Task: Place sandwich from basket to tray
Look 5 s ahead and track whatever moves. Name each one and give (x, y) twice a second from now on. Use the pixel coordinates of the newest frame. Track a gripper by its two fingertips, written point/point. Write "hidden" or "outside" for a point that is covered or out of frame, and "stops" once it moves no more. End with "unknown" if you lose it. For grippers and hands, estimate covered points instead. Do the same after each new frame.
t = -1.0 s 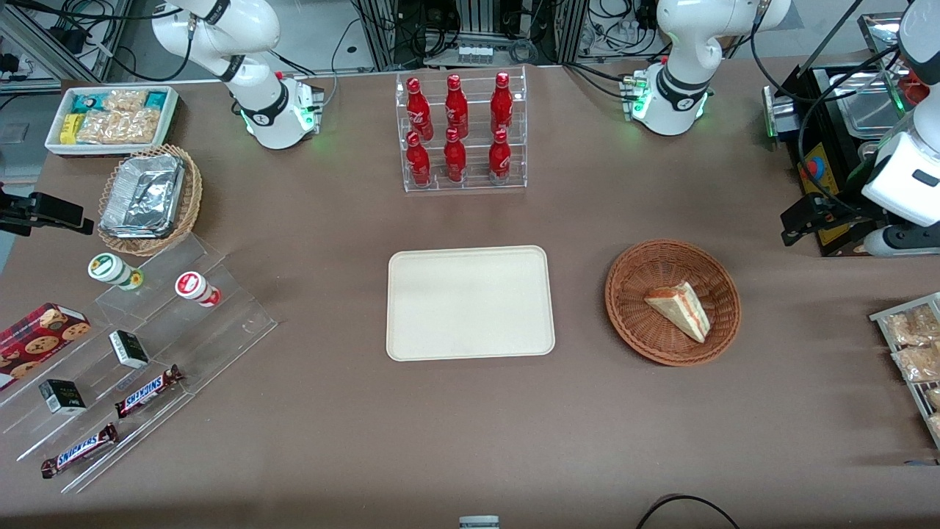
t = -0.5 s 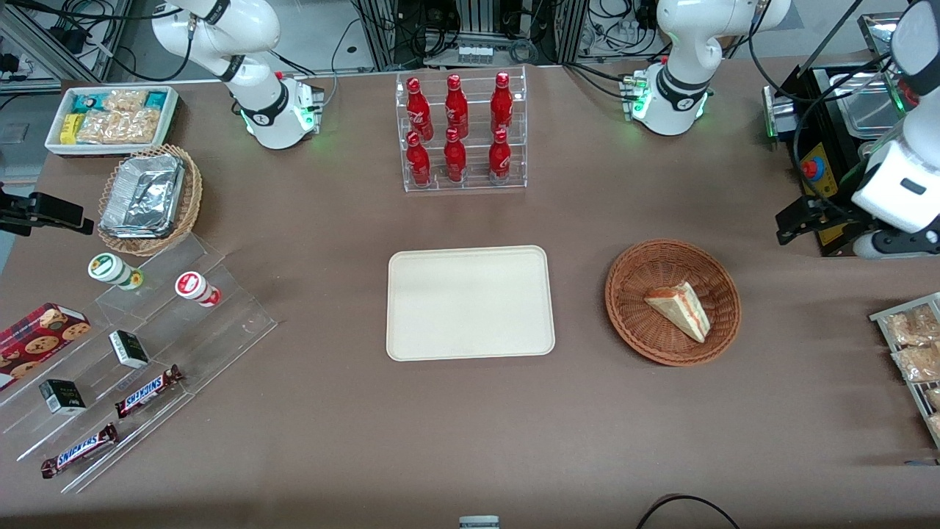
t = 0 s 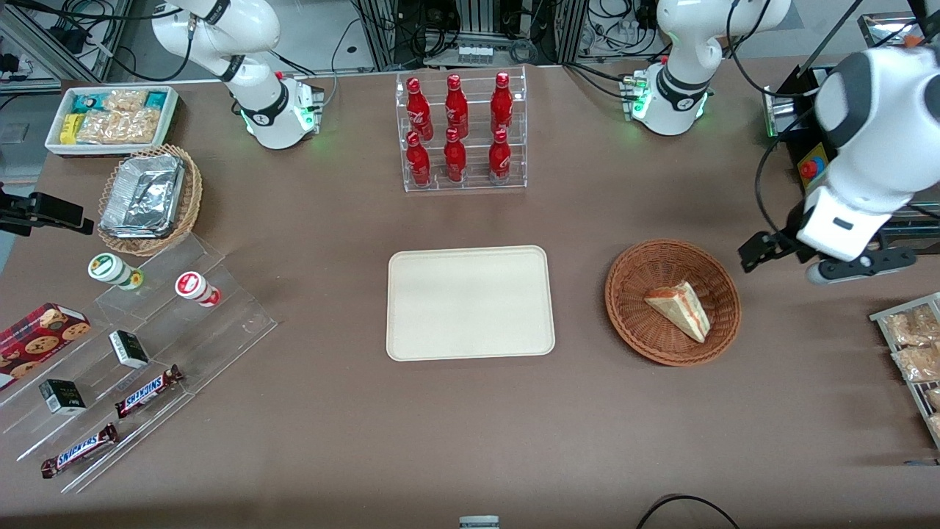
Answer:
triangular sandwich: (680, 310) (680, 310) (680, 310) (680, 310) (680, 310) (680, 310) (690, 311) (679, 308) (604, 303) (527, 302) (497, 302)
gripper: (748, 266)/(799, 258) (713, 291)/(746, 267) (691, 302)/(715, 273) (680, 309)/(704, 280) (672, 312)/(695, 284) (665, 312)/(688, 286) (678, 308)/(687, 298) (684, 294)/(690, 289) (593, 280)/(600, 277) (510, 275)/(517, 273) (474, 285)/(481, 284)

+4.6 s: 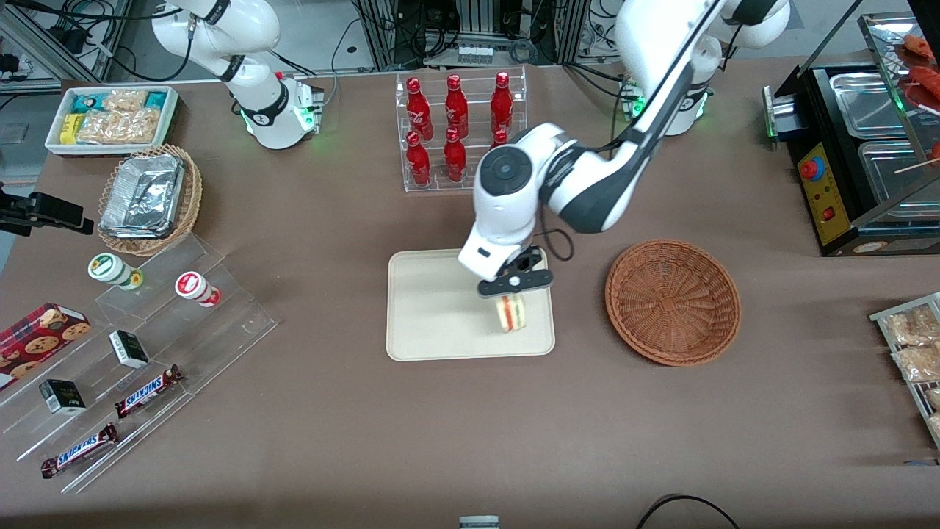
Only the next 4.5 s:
triangular sandwich: (510, 303) (494, 302) (477, 302) (464, 301) stops
gripper: (501, 279)/(508, 277) (466, 284)/(473, 284) (461, 285)/(467, 285) (458, 287)/(472, 287) (438, 288)/(479, 287) (490, 292)/(537, 282) (590, 277)/(644, 265) (696, 246)/(756, 242) (756, 226)/(818, 227) (773, 227)/(836, 230)

